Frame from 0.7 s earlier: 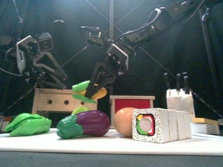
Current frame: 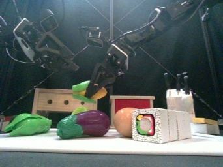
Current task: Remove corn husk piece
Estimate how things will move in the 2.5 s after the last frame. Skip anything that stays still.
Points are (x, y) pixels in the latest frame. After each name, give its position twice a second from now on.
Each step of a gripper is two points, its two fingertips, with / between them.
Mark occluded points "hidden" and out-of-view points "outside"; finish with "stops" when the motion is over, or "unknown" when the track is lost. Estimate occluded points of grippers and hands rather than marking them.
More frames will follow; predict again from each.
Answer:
left gripper: (78, 68)/(75, 70) (80, 83)/(76, 85) (81, 83)/(77, 85) (82, 83)/(78, 86) stops

